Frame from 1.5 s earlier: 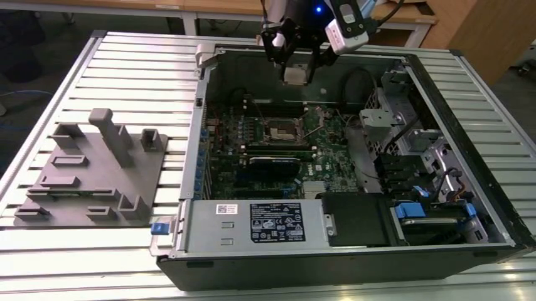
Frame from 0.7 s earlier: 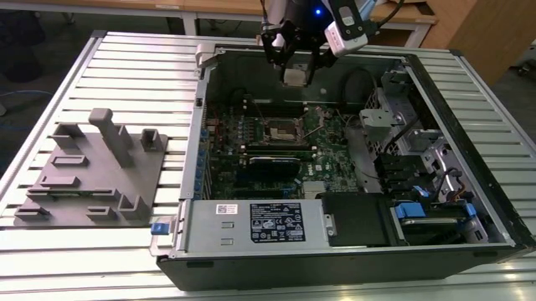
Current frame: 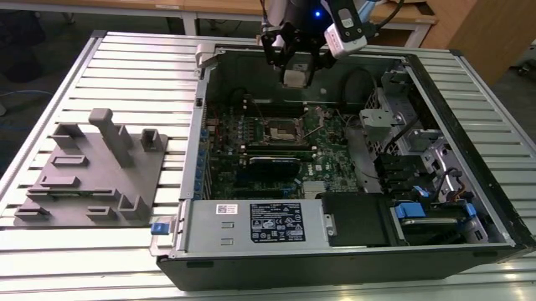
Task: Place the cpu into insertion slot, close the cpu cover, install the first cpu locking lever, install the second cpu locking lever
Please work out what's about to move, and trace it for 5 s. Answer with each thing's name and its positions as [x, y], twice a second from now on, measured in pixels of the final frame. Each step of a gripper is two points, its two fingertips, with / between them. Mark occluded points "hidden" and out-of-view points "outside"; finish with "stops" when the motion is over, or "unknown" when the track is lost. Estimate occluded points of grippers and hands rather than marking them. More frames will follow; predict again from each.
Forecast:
silver CPU chip: [294, 79] [294, 79] [294, 80] [294, 81] [294, 82] [294, 84] [293, 87] [293, 89] [292, 91] stops
gripper: [306, 85]/[282, 84] [306, 86]/[282, 85] [305, 87]/[282, 85] [305, 88]/[282, 86] [305, 88]/[282, 87] [304, 91]/[281, 89] [304, 93]/[281, 92] [304, 95]/[282, 94] [304, 97]/[281, 97] stops

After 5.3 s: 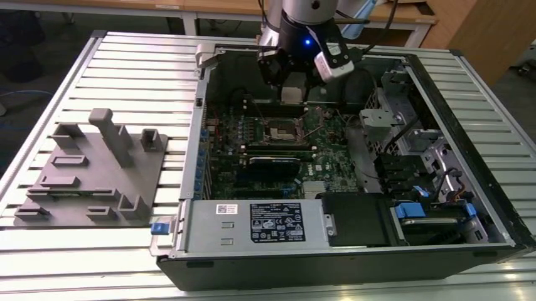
silver CPU chip: [291, 95] [291, 96] [291, 96] [291, 98] [291, 98] [291, 99] [290, 101] [289, 103] [289, 105] stops
gripper: [302, 101]/[280, 101] [302, 102]/[280, 101] [302, 103]/[280, 102] [302, 103]/[280, 103] [302, 104]/[280, 104] [302, 105]/[280, 104] [301, 107]/[279, 106] [301, 109]/[279, 108] [300, 110]/[278, 110] stops

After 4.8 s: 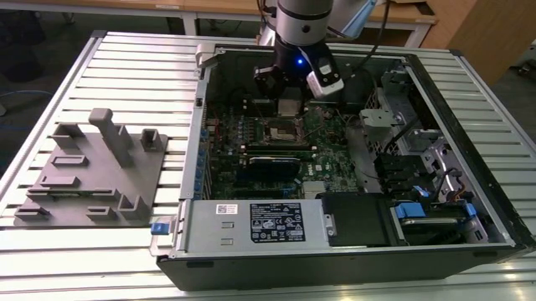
gripper: [298, 113]/[277, 113] [297, 115]/[276, 115] [297, 116]/[276, 116] [296, 117]/[276, 117] [296, 119]/[275, 119] [296, 119]/[275, 119] [296, 121]/[275, 121] stops

